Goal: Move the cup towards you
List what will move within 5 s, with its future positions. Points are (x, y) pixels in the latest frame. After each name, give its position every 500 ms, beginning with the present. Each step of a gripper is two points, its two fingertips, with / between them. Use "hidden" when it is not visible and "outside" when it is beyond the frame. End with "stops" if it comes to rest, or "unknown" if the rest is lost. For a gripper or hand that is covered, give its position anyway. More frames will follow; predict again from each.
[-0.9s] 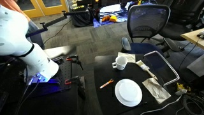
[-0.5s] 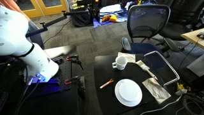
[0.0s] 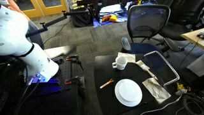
gripper: (100, 10)/(95, 5) (109, 27)/(104, 21) (114, 37)/(109, 30) (113, 42)/(108, 35) (115, 43)/(110, 36) (120, 51)/(115, 44) (121, 57)/(116, 50) (122, 58)/(117, 50) (122, 60)/(118, 52) (122, 61)/(118, 55) (120, 60)/(119, 58)

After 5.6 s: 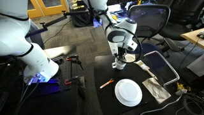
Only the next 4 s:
white mug: (120, 63) (113, 62) (104, 58) (102, 57) (101, 60) (101, 63) stops
gripper: (119, 60)/(119, 59) (113, 60)/(113, 59) (105, 56)/(105, 55) (102, 55)/(102, 54) (102, 58)/(103, 57) (103, 61)/(104, 60) (103, 62)/(105, 59) (103, 59)/(106, 52) (102, 53)/(105, 46)

